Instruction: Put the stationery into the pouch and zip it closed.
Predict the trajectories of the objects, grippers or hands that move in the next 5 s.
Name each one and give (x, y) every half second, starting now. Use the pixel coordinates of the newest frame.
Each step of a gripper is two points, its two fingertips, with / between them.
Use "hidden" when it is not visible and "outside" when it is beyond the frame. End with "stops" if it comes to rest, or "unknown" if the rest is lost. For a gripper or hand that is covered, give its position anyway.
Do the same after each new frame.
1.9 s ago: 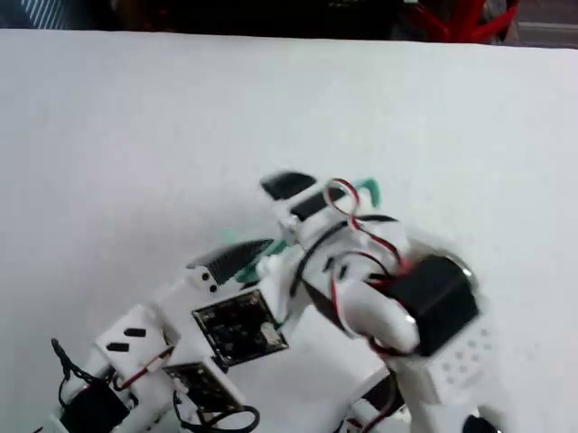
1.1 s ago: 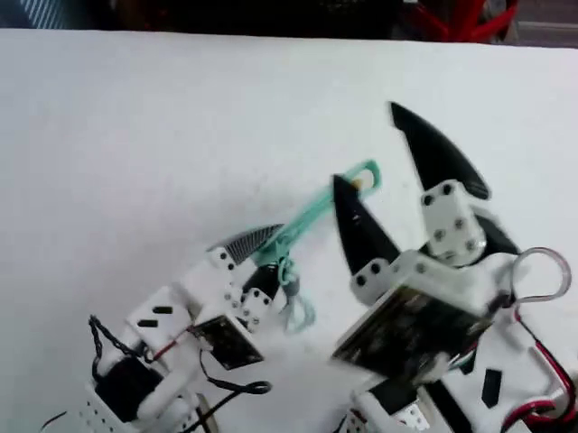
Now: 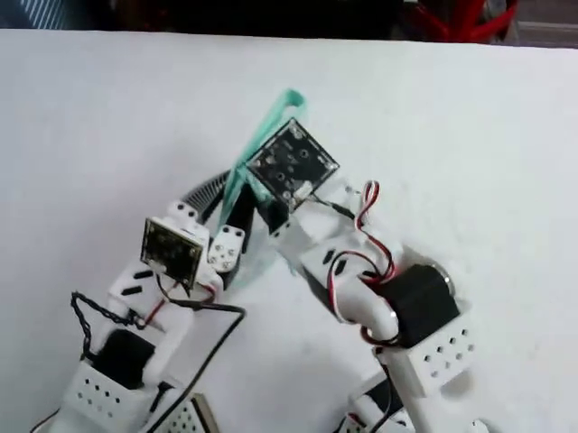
teal cord with gray clasp: (279, 226) hidden (264, 215) hidden hidden hidden (259, 175) (277, 161) (291, 158) (319, 157) (323, 188)
right gripper: (287, 165)/(256, 195) (266, 169)/(235, 197) (268, 174)/(230, 204) (260, 163)/(220, 203) (260, 149)/(225, 190) (244, 142)/(223, 177) (247, 149)/(239, 170) (276, 148)/(270, 160) (289, 144)/(284, 154) (317, 135)/(311, 144) (319, 165)/(312, 174)

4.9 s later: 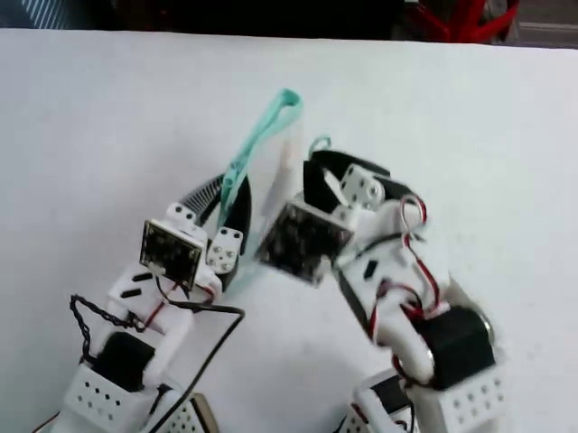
teal cord with gray clasp: (318, 176) (339, 221) (356, 231) (363, 203) stops
left gripper: (230, 172)/(247, 173) (230, 172)/(247, 173) (230, 172)/(247, 173) (230, 172)/(247, 173) (230, 172)/(247, 173) (230, 172)/(247, 173) (231, 174)/(247, 176) (231, 172)/(247, 174) (232, 172)/(247, 174) (238, 174)/(251, 178) (245, 179)/(257, 183)
right gripper: (311, 152)/(304, 161) (342, 198)/(331, 208) (372, 198)/(345, 219) (359, 139)/(309, 185) (252, 124)/(215, 185) (221, 143)/(203, 198) (233, 132)/(208, 177) (221, 152)/(208, 173) (217, 156)/(212, 163) (237, 136)/(227, 157) (257, 133)/(242, 169)

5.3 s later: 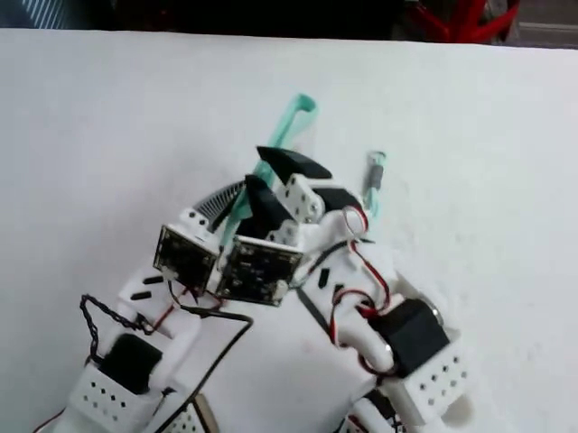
right gripper: (256, 146)/(246, 174) (253, 158)/(243, 185) (249, 163)/(241, 194) (246, 182)/(242, 197) (256, 187)/(254, 212) (252, 185)/(248, 213) (247, 183)/(242, 214) (247, 180)/(237, 214) (245, 180)/(235, 216) (234, 192)/(229, 223) (231, 186)/(226, 218)

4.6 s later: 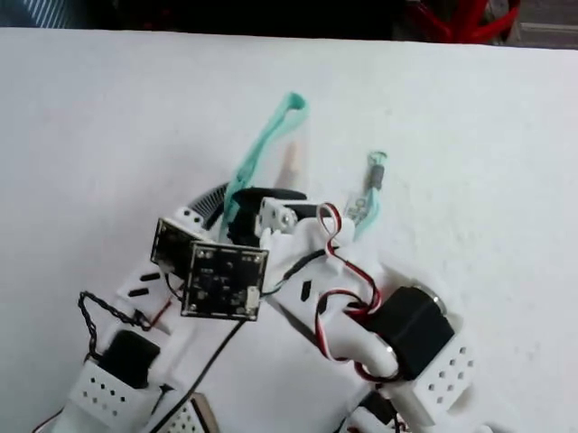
translucent pouch with teal zipper: (266, 191) (267, 191) (269, 190) (270, 189) (273, 190) (275, 190) (275, 191) (275, 194) (275, 202) stops
left gripper: (239, 179)/(251, 182) (242, 179)/(253, 183) (245, 179)/(256, 183) (248, 179)/(258, 183) (250, 181)/(260, 185) (252, 182)/(262, 187) (252, 183)/(262, 187) (250, 187)/(261, 191) (247, 197)/(258, 201) stops
right gripper: (232, 195)/(228, 225) (231, 184)/(226, 217) (229, 173)/(224, 208) (228, 161)/(222, 200) (236, 153)/(230, 183) (247, 144)/(240, 167) (256, 141)/(247, 164) (238, 161)/(229, 192) (256, 157)/(239, 198) (270, 141)/(248, 185) (281, 126)/(255, 171)

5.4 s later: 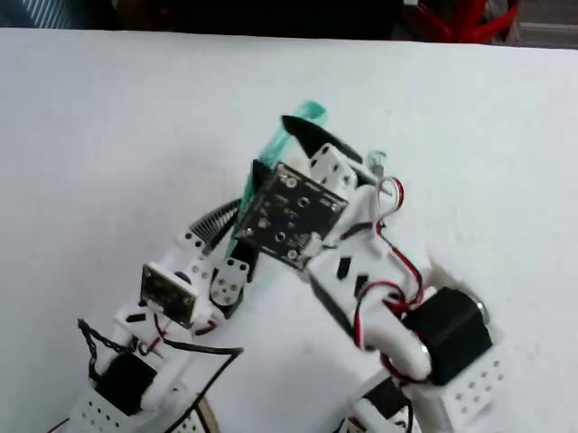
right gripper: (282, 115)/(253, 160) (280, 133)/(248, 172) (275, 148)/(244, 184) (269, 154)/(245, 192) (287, 155)/(258, 193) (280, 154)/(253, 191) (274, 153)/(249, 188) (274, 145)/(247, 181) (291, 122)/(252, 164) (273, 155)/(239, 190) (272, 158)/(243, 190)

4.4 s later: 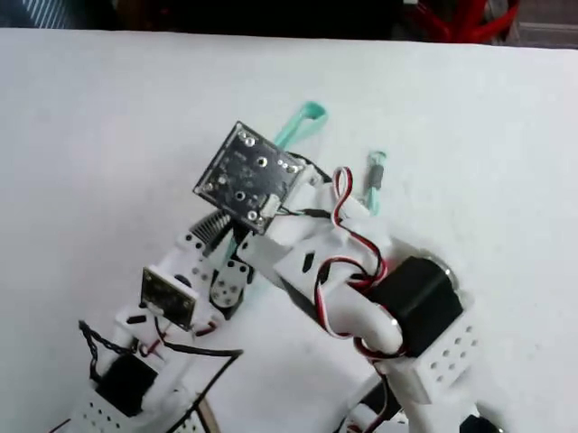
translucent pouch with teal zipper: (277, 203) (277, 203) (277, 203) (278, 204) (279, 207) (279, 209) (282, 210) (287, 211) (289, 212) (280, 217) (276, 222)
left gripper: (247, 199)/(259, 203) (247, 199)/(259, 203) (247, 199)/(259, 203) (247, 199)/(259, 203) (247, 199)/(259, 202) (247, 198)/(258, 202) (252, 196)/(264, 200) (259, 193)/(271, 198) (256, 193)/(269, 198) (246, 206)/(258, 211) (241, 220)/(253, 225)
right gripper: (274, 154)/(238, 189) (272, 158)/(242, 190) (270, 161)/(246, 190) (272, 162)/(251, 189) (280, 160)/(259, 187) (289, 157)/(266, 184) (305, 146)/(282, 170) (332, 128)/(308, 151) (352, 124)/(329, 148) (362, 125)/(336, 151) (347, 143)/(317, 174)

